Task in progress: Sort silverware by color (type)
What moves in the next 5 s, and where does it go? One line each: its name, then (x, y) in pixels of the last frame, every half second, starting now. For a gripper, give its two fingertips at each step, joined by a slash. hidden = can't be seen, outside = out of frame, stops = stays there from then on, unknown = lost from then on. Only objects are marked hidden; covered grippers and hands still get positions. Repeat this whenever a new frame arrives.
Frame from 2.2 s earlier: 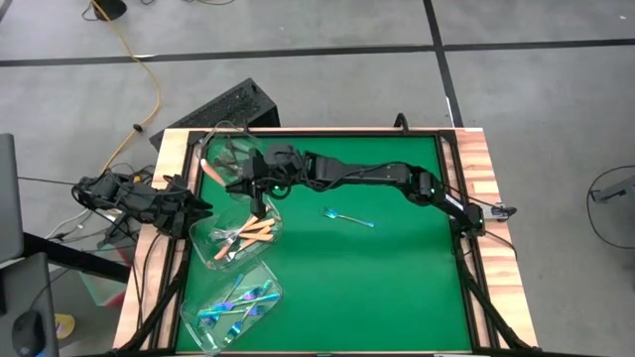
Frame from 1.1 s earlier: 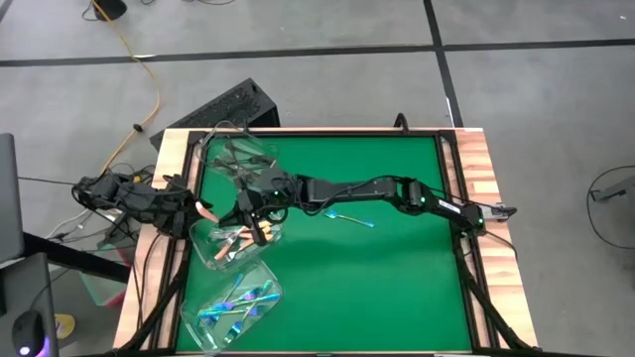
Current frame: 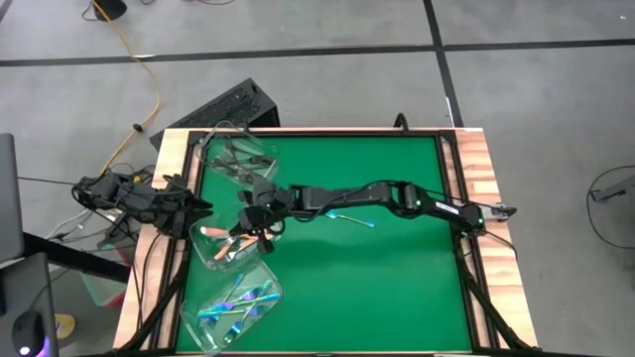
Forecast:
fork with peach wooden handle: (227, 234) (231, 232) (233, 234) (235, 235) (237, 237) (239, 240) (240, 240) (241, 240) stops
robot's right gripper: (230, 233)/(230, 233) (234, 232)/(234, 232) (236, 238)/(236, 237) (240, 235)/(239, 234) (242, 235)/(242, 234) (247, 238)/(246, 237) (250, 234)/(250, 234) (248, 232)/(247, 229) (247, 231)/(244, 225) (240, 217)/(238, 208) (242, 184)/(241, 174)

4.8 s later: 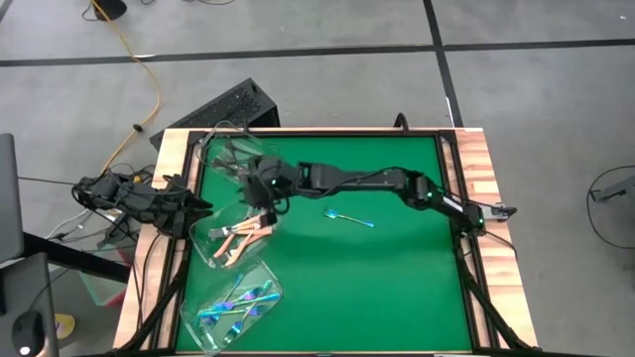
robot's right gripper: (239, 201)/(238, 192) (265, 156)/(265, 145) (335, 136)/(336, 124) (392, 141)/(395, 131) (419, 164)/(425, 156) (390, 198)/(396, 191) (364, 214)/(369, 207) (353, 220)/(360, 210) (345, 223)/(351, 212) (346, 215)/(351, 203) (349, 215)/(355, 204)

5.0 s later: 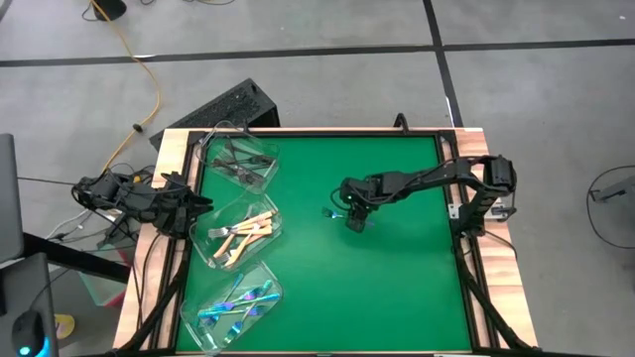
iridescent blue fork: (348, 218) (348, 218) (348, 218) (348, 218) (348, 218) (349, 217) (349, 216) (331, 212) (303, 206) (275, 222) (248, 243)
robot's right gripper: (349, 215)/(355, 204) (350, 216)/(355, 204) (350, 216)/(355, 205) (345, 215)/(350, 205) (340, 222)/(343, 212) (347, 221)/(349, 216) (345, 218)/(345, 218) (322, 209)/(322, 209) (300, 205)/(300, 205) (271, 209)/(271, 209) (257, 231)/(257, 231)

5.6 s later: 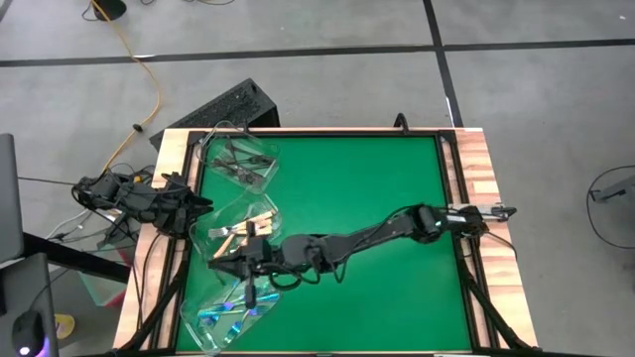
iridescent blue fork: (214, 269) (222, 280) (229, 292) (234, 297) (237, 297) (239, 296) (236, 296) stops
robot's right gripper: (210, 264)/(210, 264) (215, 290)/(215, 290) (226, 294)/(226, 294) (233, 296)/(233, 296) (241, 299)/(241, 299) (240, 294)/(240, 294) (233, 298)/(232, 298) (233, 298)/(231, 295) (234, 296)/(232, 292) (239, 252)/(238, 247) (264, 223)/(264, 217)

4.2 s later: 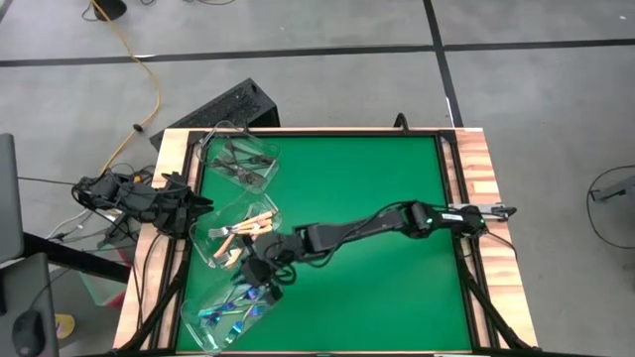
robot's left gripper: (212, 203)/(213, 208) (212, 204)/(213, 208) (212, 208)/(213, 213) (214, 192)/(213, 198) (213, 188)/(212, 195) (213, 192)/(212, 199) (212, 191)/(211, 198) (212, 190)/(210, 198) (212, 188)/(211, 196) (213, 180)/(214, 187) (242, 213)/(240, 220)
robot's right gripper: (232, 285)/(230, 281) (245, 231)/(245, 226) (272, 223)/(271, 217) (329, 181)/(329, 175) (405, 153)/(406, 148) (416, 170)/(417, 167) (418, 184)/(418, 180) (423, 201)/(421, 197) (421, 189)/(419, 185) (418, 184)/(417, 181) (416, 186)/(415, 182)

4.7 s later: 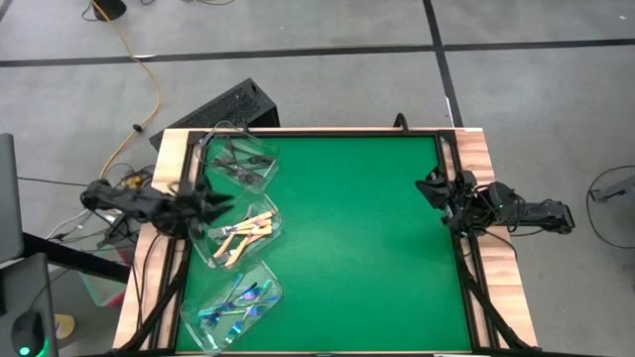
robot's left gripper: (233, 198)/(232, 205) (241, 223)/(238, 231) stops
robot's right gripper: (417, 184)/(416, 181) (413, 194)/(411, 190) (398, 201)/(398, 198) stops

